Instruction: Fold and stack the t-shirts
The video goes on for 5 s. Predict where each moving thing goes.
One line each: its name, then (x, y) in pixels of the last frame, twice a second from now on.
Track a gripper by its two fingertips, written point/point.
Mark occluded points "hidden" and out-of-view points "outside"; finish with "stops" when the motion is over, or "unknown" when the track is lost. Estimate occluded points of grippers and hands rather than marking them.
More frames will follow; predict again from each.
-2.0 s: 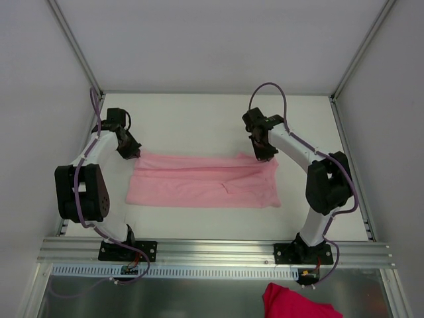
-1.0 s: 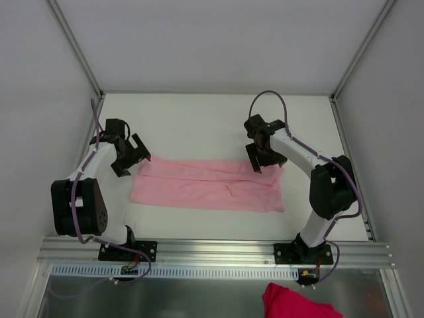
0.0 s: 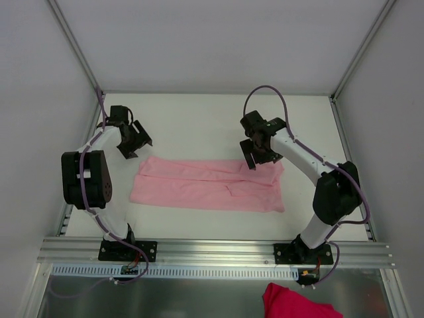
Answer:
pink t-shirt: (209, 184) (209, 184) (209, 184) (209, 184) (209, 184) (209, 184) (209, 184) (209, 184) (209, 184) (208, 182) (202, 171)
robot's left gripper: (137, 155)/(151, 145) (144, 152)/(153, 145) (146, 151)/(155, 144) (151, 157)/(159, 150) (147, 157)/(156, 151) (145, 155)/(154, 148) (146, 157)/(155, 151) (145, 160)/(154, 154) (150, 159)/(150, 158) (151, 145)/(152, 144) (153, 129)/(153, 129)
robot's right gripper: (256, 168)/(273, 162) (256, 169)/(274, 163) (257, 169)/(274, 163) (258, 169)/(275, 162) (258, 169)/(275, 163) (258, 173)/(275, 166) (259, 172)/(276, 165) (261, 171)/(279, 164) (263, 171)/(280, 164) (262, 173)/(279, 166) (263, 178)/(280, 171)

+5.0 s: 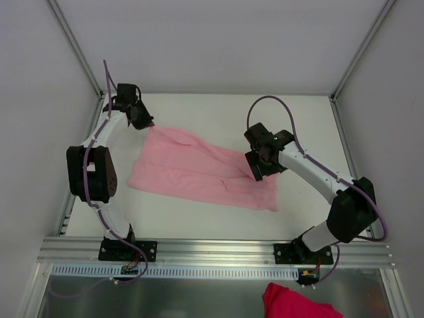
robot's left gripper: (153, 125)/(153, 124) (151, 153)/(152, 153) (150, 156)/(150, 156) (150, 157)/(150, 156) (150, 157)/(150, 157) (149, 158)/(150, 158) (144, 155)/(144, 155) (143, 153)/(143, 153) (142, 149)/(142, 149) (141, 132)/(141, 132) (140, 155)/(141, 154)
robot's right gripper: (262, 178)/(280, 171) (262, 174)/(279, 167) (254, 182)/(268, 179) (252, 180)/(265, 178) (252, 173)/(264, 171) (259, 171)/(259, 171) (267, 164)/(267, 164) (270, 166)/(270, 166) (271, 173)/(271, 173) (266, 168)/(266, 168) (267, 165)/(267, 165)

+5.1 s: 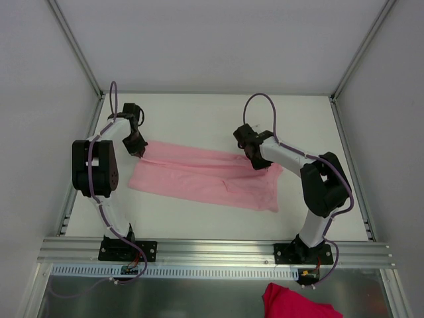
robot's left gripper: (140, 156)/(140, 156) (133, 158)/(145, 152) (135, 150)/(146, 144) (141, 142)/(148, 138) stops
robot's right gripper: (267, 166)/(267, 166) (261, 176)/(270, 172) (260, 177)/(275, 172) (257, 158)/(272, 154) (260, 177)/(272, 173) (259, 178)/(269, 175) (250, 166)/(260, 164) (249, 168)/(259, 165) (239, 151)/(249, 148) (239, 162)/(249, 160) (245, 168)/(245, 168)

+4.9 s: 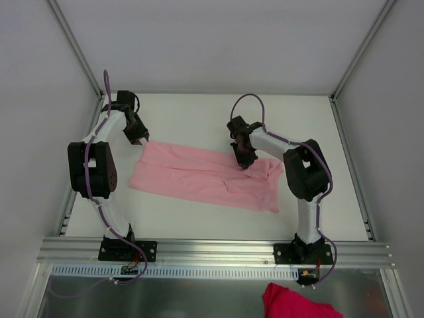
robot's left gripper: (142, 143)/(147, 140) (142, 143)/(147, 140) (144, 141)/(149, 138) (158, 133)/(163, 130) (173, 152)/(178, 149) (165, 160)/(171, 158) (163, 160)/(165, 159) (162, 163)/(162, 163) (156, 167)/(156, 167) stops
robot's right gripper: (245, 168)/(245, 167) (249, 169)/(249, 169) (241, 185)/(254, 180) (247, 182)/(263, 175) (259, 178)/(259, 178) (259, 176)/(259, 176) (255, 173)/(255, 173) (252, 172)/(252, 172) (251, 174)/(251, 174) (258, 168)/(258, 168) (261, 157)/(261, 157)

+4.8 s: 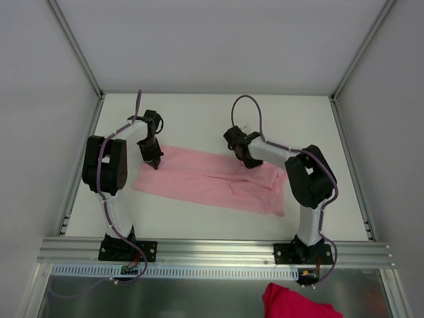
robot's left gripper: (155, 168)/(156, 168) (155, 168)/(156, 168) (152, 168)/(160, 166) (150, 157)/(170, 149) (168, 147)/(169, 147) (167, 158)/(168, 158) (164, 162)/(165, 162) (159, 172)/(159, 172) (159, 172)/(159, 172) (158, 173)/(159, 173) (160, 176)/(160, 176)
robot's right gripper: (261, 163)/(261, 163) (264, 155)/(264, 155) (266, 171)/(269, 170) (262, 166)/(273, 162) (262, 178)/(262, 178) (254, 193)/(254, 193) (252, 191)/(252, 191) (243, 164)/(243, 164) (247, 155)/(247, 155) (249, 156)/(249, 156) (250, 163)/(250, 163)

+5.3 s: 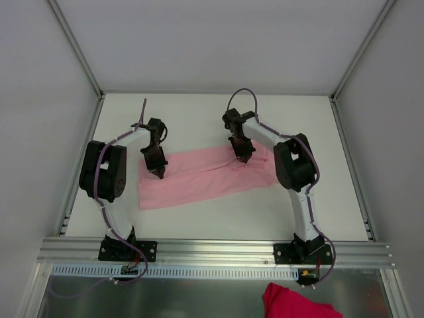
pink t-shirt: (206, 174) (207, 174) (209, 173) (212, 172) (215, 173) (217, 174) (217, 174) (217, 174) (216, 173) (211, 169) (201, 163)
robot's left gripper: (162, 177)/(162, 177) (165, 180)/(166, 180) (176, 186)/(176, 186) (189, 194)/(190, 194) (212, 193)/(212, 193) (216, 196)/(217, 196) (215, 172)/(235, 174) (209, 149)/(227, 148) (208, 147)/(225, 146) (205, 137)/(223, 133) (191, 133)/(208, 126)
robot's right gripper: (246, 162)/(246, 162) (242, 155)/(242, 155) (238, 147)/(238, 147) (229, 142)/(229, 142) (218, 143)/(218, 143) (219, 143)/(219, 143) (228, 117)/(246, 112) (263, 142)/(263, 142) (274, 142)/(274, 142) (271, 169)/(271, 169) (272, 187)/(272, 187)

